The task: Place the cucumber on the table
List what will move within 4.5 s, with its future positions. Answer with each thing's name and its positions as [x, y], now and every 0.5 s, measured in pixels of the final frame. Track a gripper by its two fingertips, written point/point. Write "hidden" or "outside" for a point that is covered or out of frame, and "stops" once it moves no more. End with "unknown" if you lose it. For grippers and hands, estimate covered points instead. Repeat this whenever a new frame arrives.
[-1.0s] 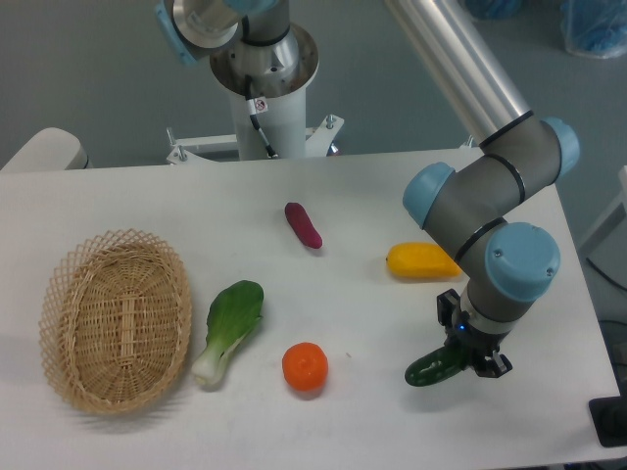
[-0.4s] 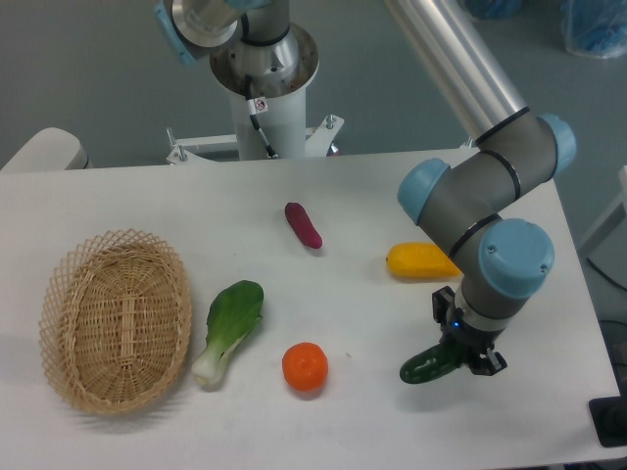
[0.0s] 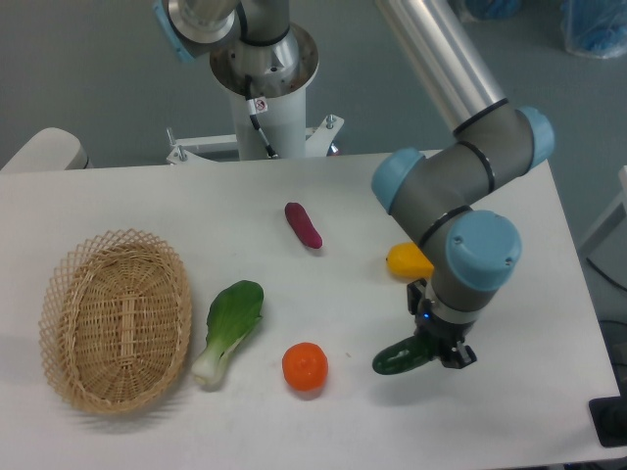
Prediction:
dark green cucumber: [420, 351] [402, 337] [369, 290] [307, 261] [281, 255] [265, 257] stops
gripper: [430, 344]/[430, 344] [412, 334]/[412, 334] [376, 287]/[376, 287] [305, 260]/[305, 260] [274, 252]/[274, 250] [262, 269]/[272, 234] [266, 281]/[276, 235] [299, 301]/[305, 253] [367, 337]/[363, 286] [430, 368]/[410, 316]

